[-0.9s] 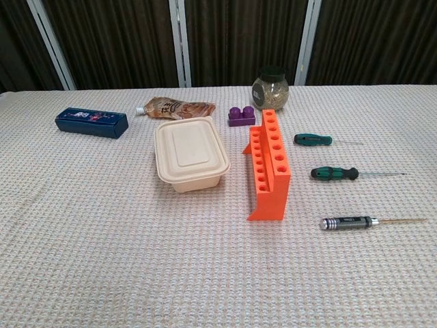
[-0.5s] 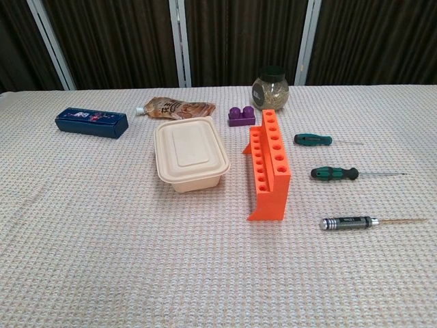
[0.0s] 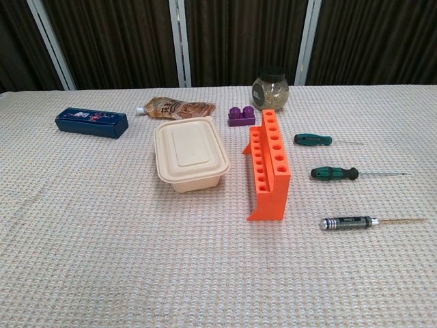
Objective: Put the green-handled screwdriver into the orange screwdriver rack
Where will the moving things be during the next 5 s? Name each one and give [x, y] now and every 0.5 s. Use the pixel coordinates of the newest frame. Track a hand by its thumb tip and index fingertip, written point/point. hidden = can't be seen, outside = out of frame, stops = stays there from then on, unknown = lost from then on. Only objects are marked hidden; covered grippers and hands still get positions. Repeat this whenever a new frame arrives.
green and black screwdriver: [345, 174] [345, 174] [345, 174] [345, 174] [345, 174] [345, 174] [346, 174] [348, 160] [342, 124] [336, 73] [328, 53]
right robot hand: outside [434, 174]/[401, 120] [360, 161]/[336, 129] [326, 166]/[309, 144] [327, 177]/[314, 161] [327, 182]/[316, 169] [326, 183]/[318, 171] [330, 164]/[324, 150] [336, 115]/[329, 102] [343, 48]/[333, 37] [341, 15]/[327, 7]

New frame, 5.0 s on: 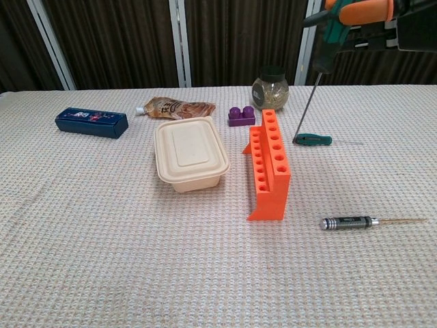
green and black screwdriver: [328, 53] [299, 70] [293, 75] [299, 73] [301, 81] [296, 97] [288, 118] [282, 136] [281, 140] [281, 143] [283, 143]
right robot hand: [341, 15]/[327, 7] [305, 42]/[293, 32] [298, 49]/[287, 39] [304, 47]/[293, 37] [305, 56]/[294, 46] [300, 75]/[289, 64] [290, 100]/[280, 88] [283, 122]/[272, 109] [279, 123]/[262, 110] [289, 106]/[268, 92] [354, 74]/[333, 53]

